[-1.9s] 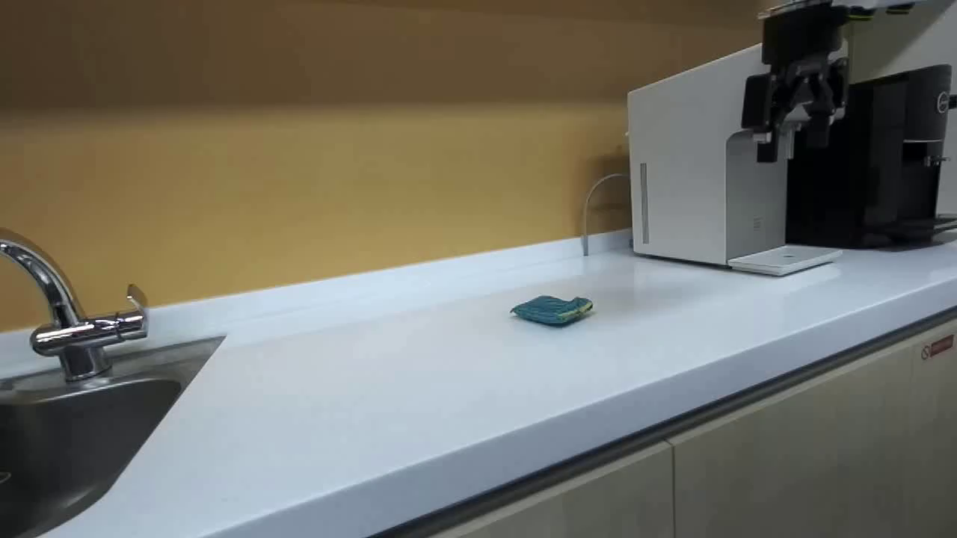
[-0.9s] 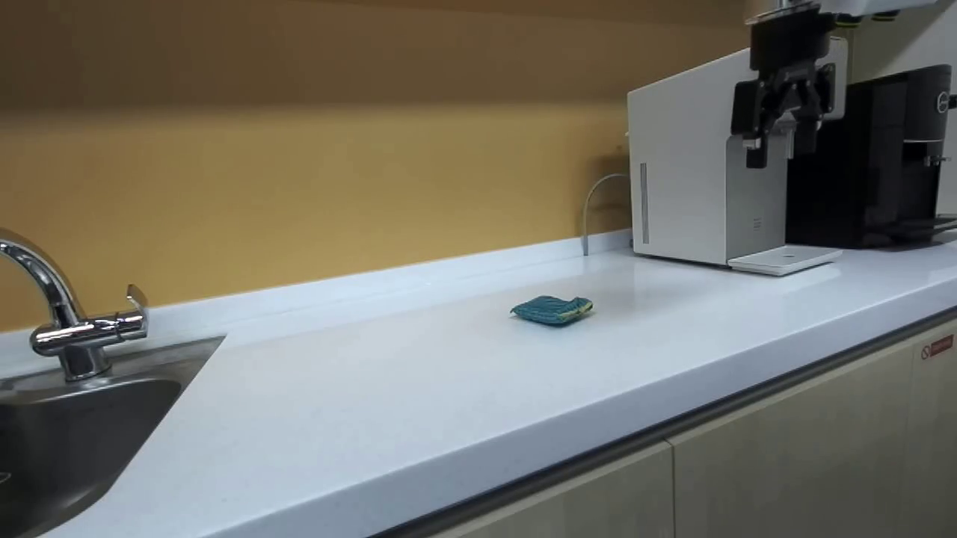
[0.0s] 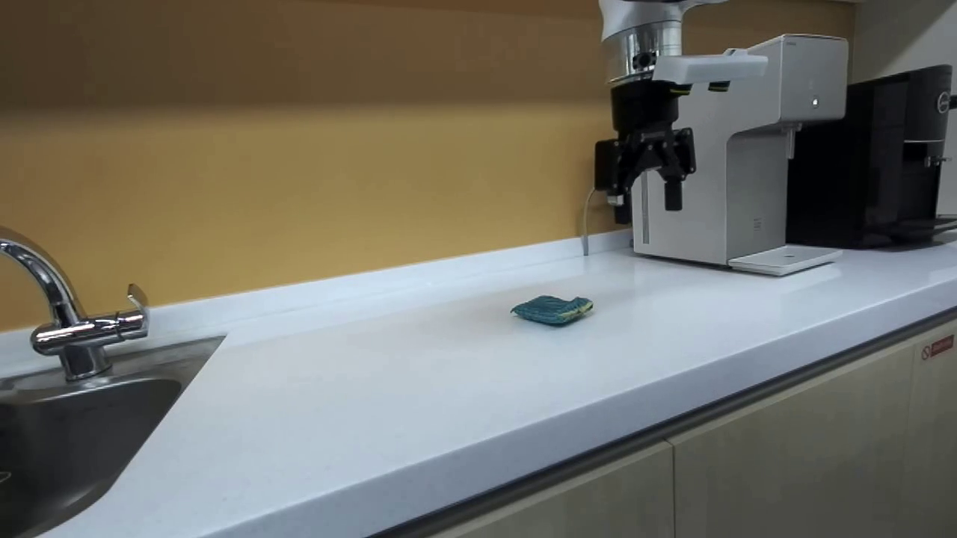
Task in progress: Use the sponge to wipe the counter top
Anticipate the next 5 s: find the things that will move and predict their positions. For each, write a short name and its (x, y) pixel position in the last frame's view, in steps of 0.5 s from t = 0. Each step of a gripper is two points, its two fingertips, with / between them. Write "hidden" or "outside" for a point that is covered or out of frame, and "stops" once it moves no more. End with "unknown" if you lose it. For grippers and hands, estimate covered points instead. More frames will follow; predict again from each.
green sponge: (552, 311) (552, 311) (552, 311) (552, 311) (552, 311) (561, 306) (609, 293) (610, 307) (611, 321) (631, 336) (700, 349)
gripper: (670, 210)/(624, 222) (655, 223)/(607, 231) (598, 269)/(549, 275) (565, 281)/(519, 290) (564, 296)/(536, 305) (559, 300)/(553, 302) (606, 288)/(605, 289) (636, 286)/(635, 287) (584, 308)/(583, 309) (620, 334)/(619, 334) (693, 348)/(693, 349)

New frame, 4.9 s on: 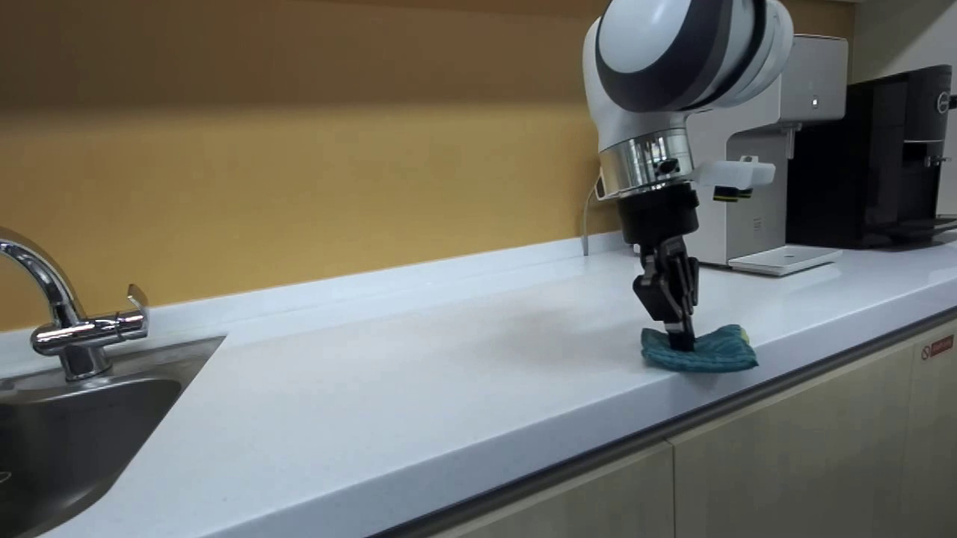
green sponge: (700, 350) (701, 346) (609, 324) (582, 304) (630, 304) (730, 321) (698, 316) (635, 304) (618, 289) (680, 288) (772, 302)
gripper: (683, 347)/(682, 348) (687, 346)/(687, 347) (602, 325)/(601, 326) (569, 304)/(568, 304) (618, 305)/(617, 305) (723, 320)/(722, 320) (736, 322)/(735, 323) (623, 306)/(622, 306) (608, 290)/(608, 290) (668, 287)/(667, 287) (769, 302)/(769, 302)

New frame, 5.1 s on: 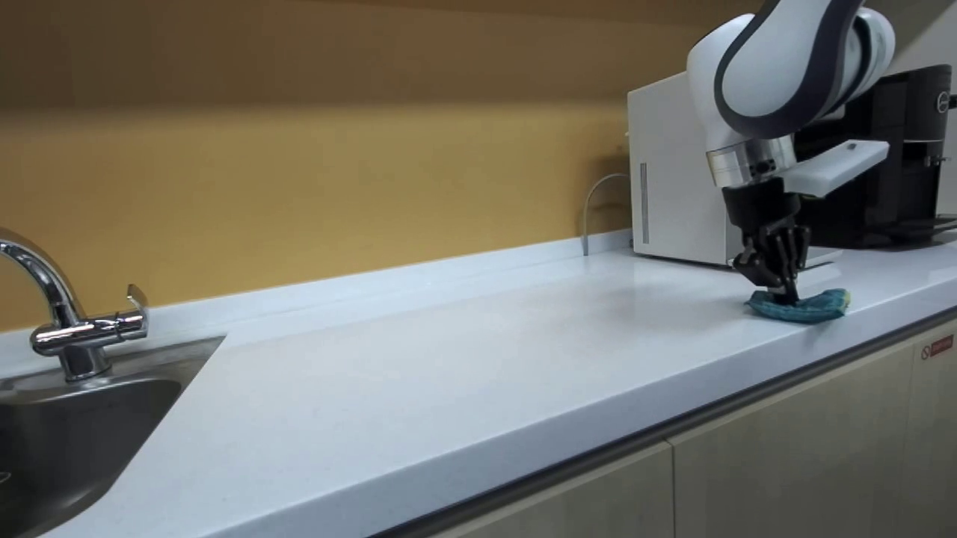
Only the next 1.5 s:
green sponge: (799, 306) (734, 315) (649, 314) (605, 311)
gripper: (789, 306)/(788, 307) (747, 317)/(746, 317) (633, 317)/(632, 317) (602, 306)/(592, 310)

